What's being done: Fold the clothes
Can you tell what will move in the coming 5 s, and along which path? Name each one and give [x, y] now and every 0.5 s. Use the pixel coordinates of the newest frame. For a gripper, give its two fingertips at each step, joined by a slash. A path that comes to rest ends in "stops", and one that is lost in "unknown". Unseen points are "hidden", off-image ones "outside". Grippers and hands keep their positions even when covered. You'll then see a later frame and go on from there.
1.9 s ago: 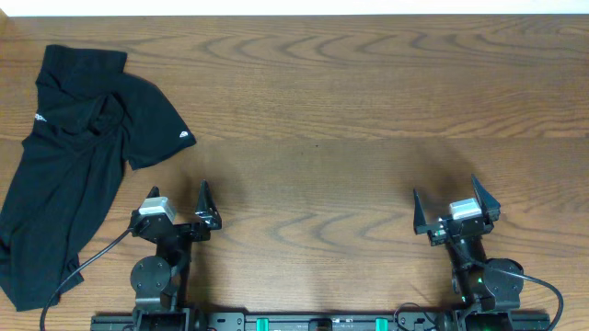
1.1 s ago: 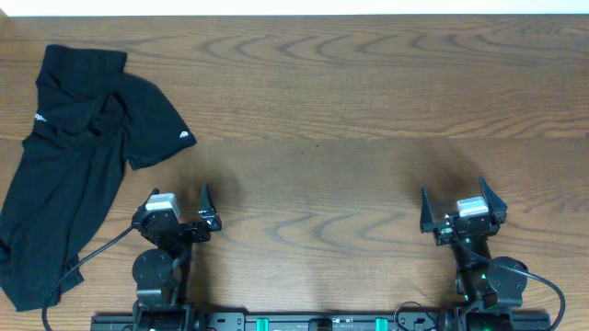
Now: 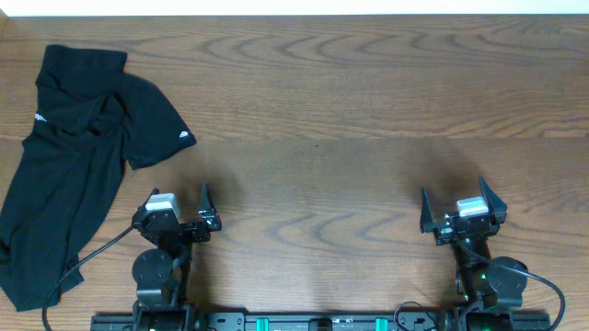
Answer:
robot's left gripper: [160, 190]/[206, 185] [159, 190]/[206, 185] [160, 190]/[206, 185] [159, 190]/[206, 185] [157, 190]/[204, 184] [138, 159]/[189, 151] [134, 117]/[180, 106] [105, 105]/[145, 94] [80, 107]/[119, 94] [82, 104]/[118, 92] [103, 103]/[106, 102]
robot's right gripper: [423, 189]/[476, 177] [423, 189]/[476, 177] [424, 189]/[476, 177] [428, 185]/[482, 175] [432, 179]/[489, 170] [424, 133]/[478, 112] [395, 72]/[435, 48] [382, 75]/[413, 55] [367, 84]/[395, 66] [368, 85]/[394, 69] [370, 83]/[391, 70]

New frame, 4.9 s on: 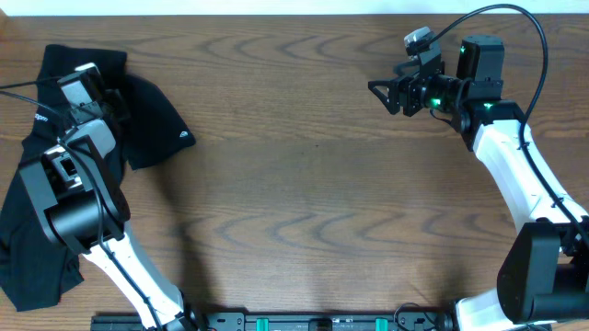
black t-shirt: [76, 161] [76, 161] [121, 148] [198, 131] [244, 123] [269, 114] [274, 138] [274, 156] stops
robot's left gripper: [101, 104]/[108, 101] [80, 72]/[81, 71] [162, 22]/[163, 22] [317, 7]/[318, 7] [405, 76]/[406, 76] [365, 29]/[366, 29] outside outside [226, 82]/[248, 83] [180, 103]/[201, 101] [175, 108]/[195, 104]
robot's right gripper: [369, 84]/[391, 70] [375, 72]/[391, 62] [394, 64]/[408, 58] [434, 58]/[448, 55] [460, 63]/[474, 61] [454, 69]/[467, 67] [386, 79]/[404, 71] [372, 114]/[391, 106] [334, 147]/[354, 132] [331, 154]/[334, 151] [378, 116]/[382, 115]

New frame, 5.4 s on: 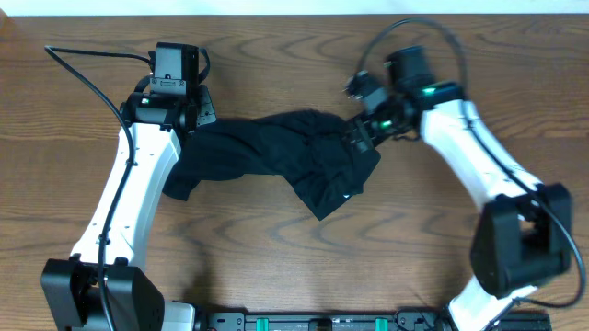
black t-shirt: [274, 156] [274, 156] [313, 149] [337, 144] [342, 143] [342, 143] [342, 143] [342, 143] [342, 143] [340, 140] [335, 124]
robot's left gripper: [174, 108]/[197, 104] [174, 108]/[197, 104] [178, 114]/[200, 110] [209, 110]/[226, 109] [241, 116]/[260, 120] [250, 126]/[261, 129] [246, 129]/[254, 131] [243, 129]/[258, 133] [251, 129]/[266, 133] [250, 126]/[256, 127] [218, 67]/[220, 67]
robot's right gripper: [338, 139]/[357, 126] [332, 147]/[332, 147] [398, 113]/[398, 113] [431, 110]/[431, 110] [430, 112]/[430, 112] [430, 113]/[430, 113] [430, 113]/[430, 113] [430, 114]/[430, 114] [430, 114]/[430, 114] [430, 115]/[430, 115] [445, 100]/[445, 100]

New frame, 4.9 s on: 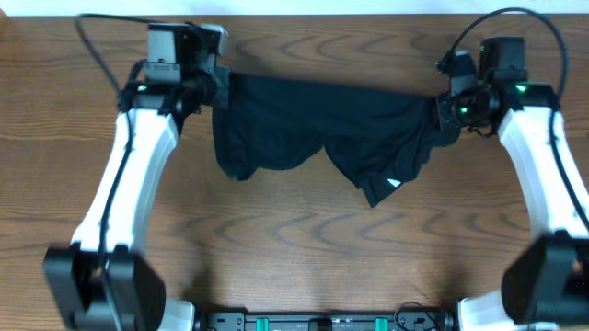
black t-shirt: [331, 129] [346, 113] [348, 137] [371, 168] [360, 153] [355, 143] [354, 137] [354, 131] stops
robot's left gripper: [224, 74]/[225, 74] [190, 53]/[192, 53] [156, 81]/[158, 82] [148, 101]/[150, 101] [200, 82]/[201, 82] [221, 57]/[222, 57] [216, 45]/[256, 47] [211, 97]/[244, 98] [216, 114]/[246, 115] stops
robot's right gripper: [436, 108]/[436, 108] [483, 98]/[483, 98] [517, 132]/[517, 132] [547, 123]/[547, 123] [470, 86]/[470, 86] [434, 64]/[434, 64] [421, 53]/[458, 53] [411, 90]/[443, 91] [386, 116]/[409, 113] [414, 118]/[429, 116] [423, 126]/[433, 125]

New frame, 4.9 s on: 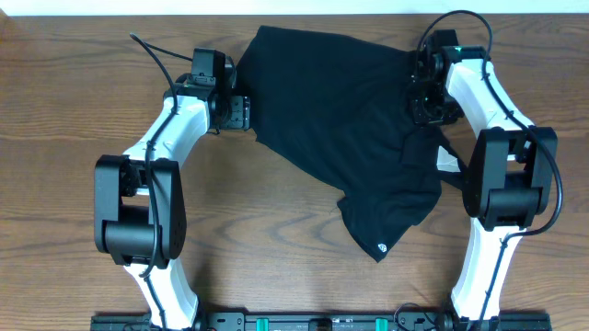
black t-shirt: [354, 127] [357, 127] [386, 122] [410, 118] [410, 118] [409, 118] [408, 117] [404, 121] [375, 127] [350, 131] [338, 130]
robot's left gripper: [215, 114]/[245, 115] [215, 114]/[245, 115] [215, 114]/[245, 115] [232, 112]/[260, 119] [267, 108]/[291, 123] [277, 107]/[287, 114] [266, 110]/[267, 110] [243, 93]/[243, 94] [190, 113]/[191, 114] [178, 113]/[179, 114] [170, 118]/[171, 118]
robot's right gripper: [421, 126]/[435, 124] [451, 110]/[451, 110] [516, 98]/[537, 103] [488, 96]/[515, 103] [478, 94]/[505, 100] [478, 94]/[505, 101] [478, 95]/[504, 102] [476, 99]/[502, 105] [445, 111]/[469, 117] [392, 146]/[417, 146] [398, 171]/[423, 171]

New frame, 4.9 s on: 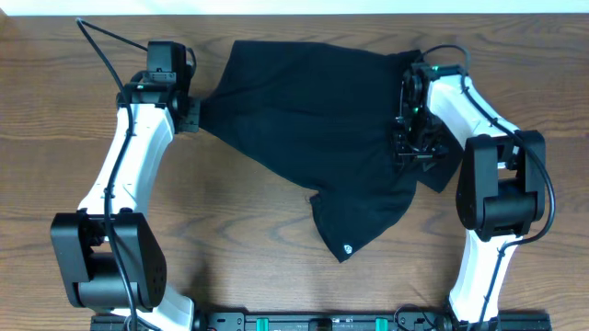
black t-shirt: [339, 132] [333, 122] [337, 118] [339, 116] [339, 116] [338, 115] [335, 112] [332, 109] [330, 112] stops
robot's left gripper: [171, 116]/[172, 116] [171, 137]/[172, 138] [175, 141]/[176, 141] [176, 141]/[177, 141] [176, 136]/[177, 136] [176, 136]/[177, 136] [176, 145]/[177, 145] [165, 144]/[166, 144] [166, 157]/[167, 157] [173, 141]/[174, 141] [185, 137]/[186, 137]
robot's right gripper: [398, 171]/[423, 171] [409, 136]/[432, 138] [422, 124]/[452, 126] [394, 138]/[424, 139] [350, 205]/[372, 193] [352, 216]/[362, 208] [374, 193]/[374, 193] [418, 152]/[418, 152] [438, 155]/[438, 155] [427, 129]/[427, 129] [422, 108]/[422, 108]

